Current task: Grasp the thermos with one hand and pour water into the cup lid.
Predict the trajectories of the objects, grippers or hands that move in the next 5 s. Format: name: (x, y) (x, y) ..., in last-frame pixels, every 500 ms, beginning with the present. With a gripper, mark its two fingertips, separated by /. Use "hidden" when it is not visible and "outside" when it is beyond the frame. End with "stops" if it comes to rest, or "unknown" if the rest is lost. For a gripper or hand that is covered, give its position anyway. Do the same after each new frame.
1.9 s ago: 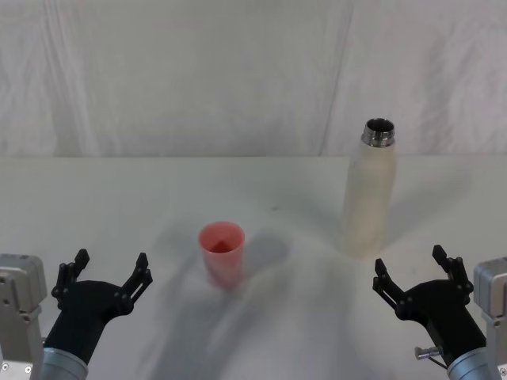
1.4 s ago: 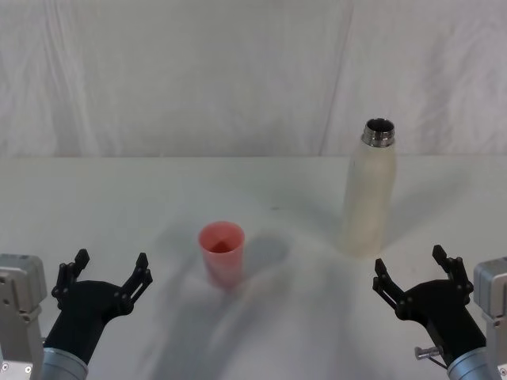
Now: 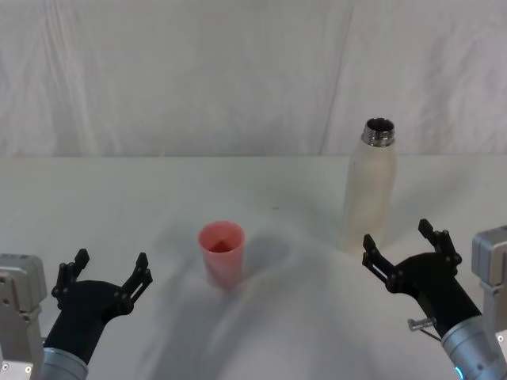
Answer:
robot's right gripper: (368, 226)/(421, 214) (367, 192)/(418, 181) (362, 177)/(412, 167) (357, 167)/(406, 157) (354, 163)/(402, 154) (351, 164)/(398, 157) (351, 169)/(398, 162) (349, 173)/(395, 165) (346, 174)/(392, 166) (343, 180)/(387, 172) (341, 177)/(386, 170)

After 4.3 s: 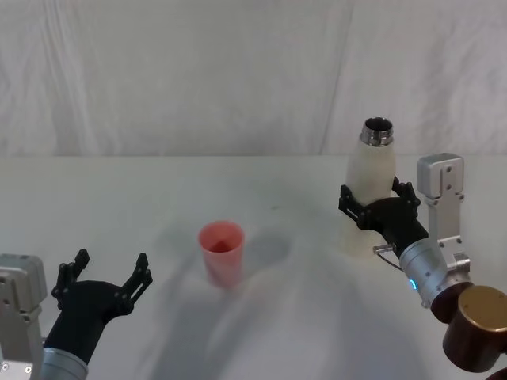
cream thermos bottle: (368, 192) (367, 190) (368, 190) (368, 190) (368, 190) (361, 175) (337, 171) (311, 177) (304, 188) (314, 191) (310, 195)
robot's right gripper: (344, 178)/(389, 170) (341, 178)/(386, 170) (342, 177)/(386, 170) (343, 177)/(386, 170) (343, 177)/(386, 170) (335, 167)/(378, 152) (310, 173)/(348, 144) (288, 184)/(320, 147) (284, 196)/(310, 157) (294, 198)/(315, 159) (291, 202)/(309, 162)

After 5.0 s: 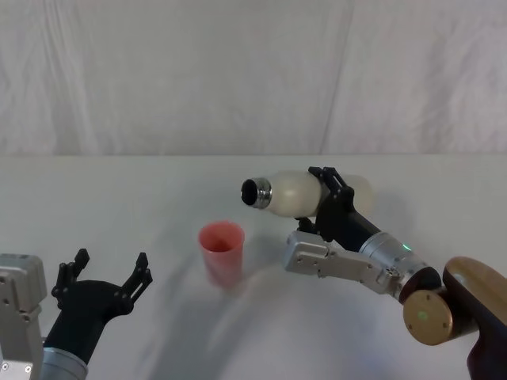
cream thermos bottle: (310, 195) (299, 195) (294, 193) (296, 191) (297, 189) (299, 187) (299, 186) (301, 186) stops
robot's right gripper: (291, 202)/(309, 162) (280, 203)/(297, 163) (275, 201)/(290, 162) (279, 199)/(291, 160) (280, 198)/(290, 159) (282, 195)/(291, 156) (284, 194)/(292, 156) (286, 195)/(292, 156) stops

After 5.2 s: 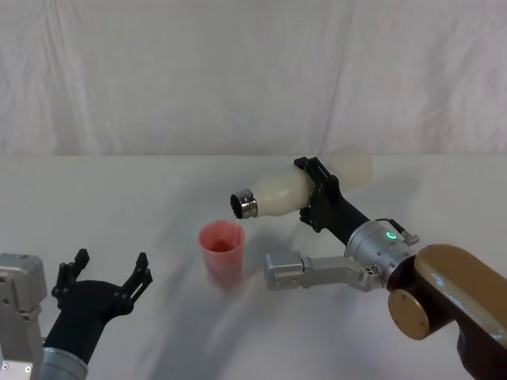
robot's right gripper: (290, 192)/(294, 154) (292, 192)/(297, 154) (294, 191)/(298, 154) (294, 193)/(299, 155) (292, 197)/(298, 159) (293, 197)/(297, 159) (294, 193)/(298, 156) (294, 192)/(298, 154) (292, 197)/(297, 158) (287, 203)/(297, 162) (288, 194)/(309, 152)

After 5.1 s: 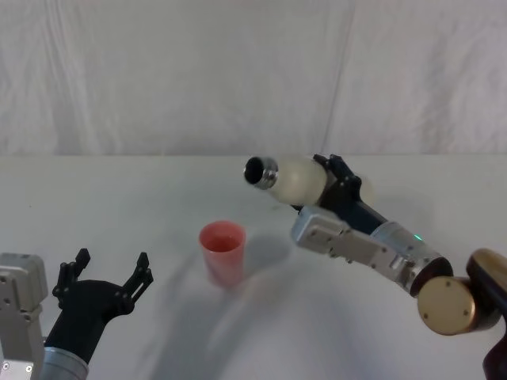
cream thermos bottle: (309, 181) (334, 173) (356, 174) (366, 178) (370, 183) (375, 188) (374, 191) (373, 194) (371, 197) stops
robot's right gripper: (290, 190)/(315, 149) (314, 175)/(352, 144) (331, 171)/(374, 150) (343, 170)/(387, 157) (351, 173)/(395, 163) (347, 177)/(390, 167) (343, 178)/(387, 169) (346, 182)/(390, 173) (345, 185)/(388, 176) stops

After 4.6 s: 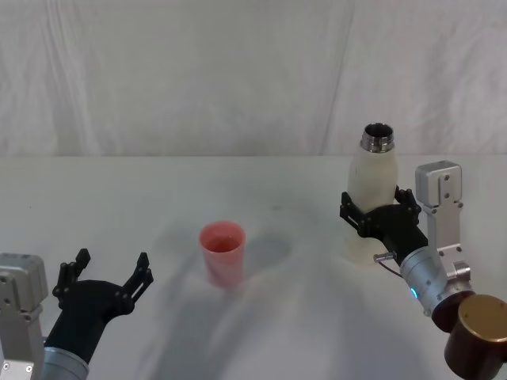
robot's right gripper: (344, 186)/(388, 177) (343, 186)/(389, 177) (344, 185)/(389, 176) (346, 191)/(391, 182) (351, 194)/(397, 185) (353, 196)/(399, 187) (364, 205)/(411, 196) (377, 213)/(426, 204) (373, 214)/(425, 205) (367, 224)/(418, 215) (363, 228)/(415, 218)

